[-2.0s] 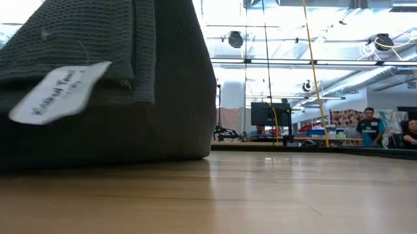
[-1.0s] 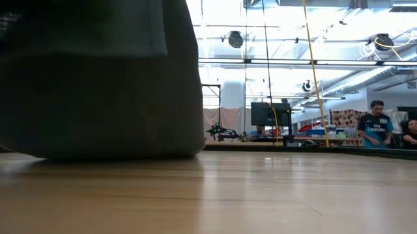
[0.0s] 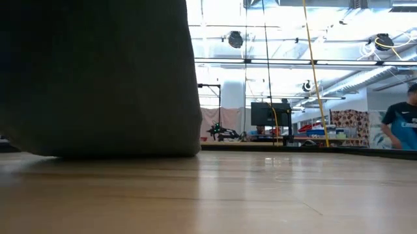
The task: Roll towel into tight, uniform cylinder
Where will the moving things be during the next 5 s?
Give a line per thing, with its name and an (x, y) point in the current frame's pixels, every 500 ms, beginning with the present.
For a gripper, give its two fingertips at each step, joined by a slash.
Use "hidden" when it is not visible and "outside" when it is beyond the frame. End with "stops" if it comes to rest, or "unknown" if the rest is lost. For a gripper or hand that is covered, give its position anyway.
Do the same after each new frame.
dark gray waffle-weave towel: (98, 77) (100, 79) (104, 83) (107, 87) (120, 91) (130, 120) (121, 151) (121, 153) (120, 155) (117, 155) (117, 152)
robot's left gripper: outside (103, 28)/(112, 21) outside outside outside outside (53, 53)/(40, 65) (38, 54)/(6, 77) (141, 95)/(105, 145) (108, 133)/(80, 170) (96, 127)/(92, 134)
robot's right gripper: outside outside outside outside outside outside (192, 86)/(192, 86) (188, 116)/(190, 117) (187, 116)/(191, 116) (186, 114)/(190, 115) (187, 111)/(190, 112)

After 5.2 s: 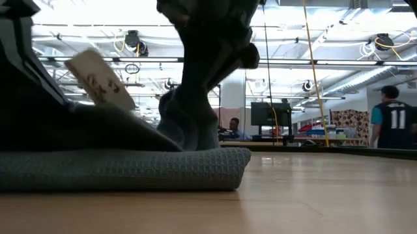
dark gray waffle-weave towel: (117, 151) (114, 150) (110, 150) (108, 150) (108, 150) (108, 151) (110, 150) (112, 150) (115, 149) stops
robot's left gripper: (75, 116)/(74, 117) (70, 100)/(70, 101) (71, 101)/(70, 102) (72, 102)/(71, 102) (80, 104)/(79, 105) (78, 108)/(78, 108) (86, 108)/(84, 113) (123, 97)/(122, 114) (122, 102)/(117, 122) (117, 114)/(115, 122) (118, 115)/(118, 116)
robot's right gripper: (187, 102)/(191, 103) (194, 57)/(198, 62) (161, 55)/(164, 51) (157, 124)/(155, 111) (141, 127)/(137, 110) (137, 122)/(137, 117) (139, 120)/(139, 120) (141, 121)/(141, 121) (173, 110)/(173, 110) (180, 113)/(180, 113) (198, 110)/(189, 96)

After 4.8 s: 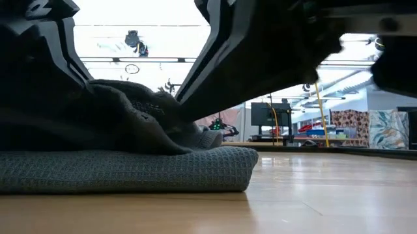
dark gray waffle-weave towel: (117, 148) (117, 148) (116, 148) (116, 149) (116, 150) (114, 148) (108, 143) (112, 147) (109, 143) (100, 122) (97, 109)
robot's left gripper: (117, 116)/(117, 117) (119, 114)/(118, 115) (120, 114)/(119, 114) (121, 115)/(121, 116) (119, 117)/(119, 117) (119, 117)/(119, 117) (124, 52)/(115, 60) (150, 106)/(136, 127) (142, 113)/(142, 114) (111, 37)/(111, 37) outside
robot's right gripper: (184, 114)/(181, 109) (201, 96)/(197, 77) (170, 119)/(185, 91) (163, 147)/(184, 114) (162, 127)/(179, 109) (155, 126)/(163, 119) (158, 115)/(159, 114) (154, 118)/(155, 117) (153, 118)/(155, 116) (266, 95)/(256, 73) (249, 122)/(241, 105)

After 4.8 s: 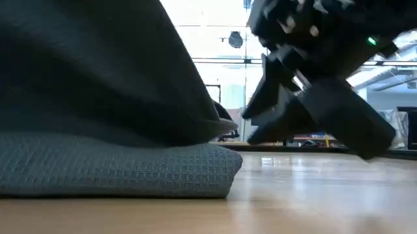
dark gray waffle-weave towel: (98, 109) (96, 109) (96, 109) (118, 101) (139, 92) (160, 85) (175, 80) (177, 83) (184, 87) (219, 88) (207, 96)
robot's left gripper: outside outside outside outside (138, 1)/(138, 1) outside outside outside outside outside outside
robot's right gripper: (252, 139)/(246, 117) (242, 133)/(233, 117) (224, 135)/(216, 123) (224, 118)/(223, 117) (243, 26)/(243, 26) outside outside outside outside outside (298, 16)/(298, 16)

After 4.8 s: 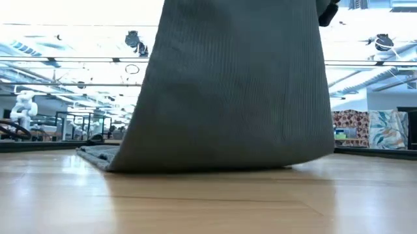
dark gray waffle-weave towel: (231, 88) (171, 107) (164, 110) (155, 119) (151, 132) (152, 138) (153, 140) (152, 141) (155, 142) (155, 144) (160, 153)
robot's left gripper: outside outside (135, 36)/(135, 35) (115, 49)/(115, 49) (109, 80)/(109, 80) (105, 96)/(105, 97) (101, 103)/(101, 103) (102, 108)/(102, 108) (102, 107)/(103, 108) (99, 110)/(100, 110) (98, 106)/(107, 111)
robot's right gripper: outside (252, 56)/(252, 56) (214, 74)/(214, 74) (196, 68)/(196, 68) (188, 98)/(188, 98) (191, 109)/(191, 109) (188, 106)/(188, 106) (188, 107)/(188, 107) (189, 108)/(189, 108) (187, 109)/(187, 109) (190, 110)/(193, 110)

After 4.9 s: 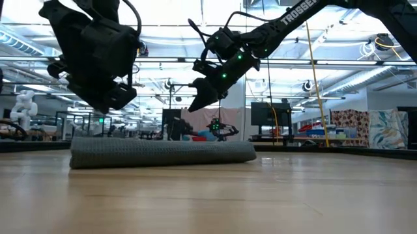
dark gray waffle-weave towel: (160, 153) (160, 153) (161, 153) (161, 153) (162, 153) (162, 153) (162, 153) (160, 153) (158, 153) (152, 148) (152, 146)
robot's left gripper: (98, 107)/(104, 111) (92, 104)/(108, 109) (106, 90)/(117, 89) (94, 125)/(105, 123) (83, 131)/(93, 131) (60, 145)/(68, 146) (74, 141)/(84, 142) (87, 138)/(97, 139) (89, 150)/(94, 152) (104, 120)/(105, 120) (121, 116)/(121, 116)
robot's right gripper: (189, 111)/(192, 110) (198, 91)/(199, 97) (208, 107)/(210, 116) (246, 163)/(250, 166) (243, 130)/(244, 132) (222, 116)/(223, 117) (224, 113)/(225, 114) (225, 112)/(226, 113) (225, 112)/(226, 114) (219, 134)/(220, 135) (185, 131)/(185, 131)

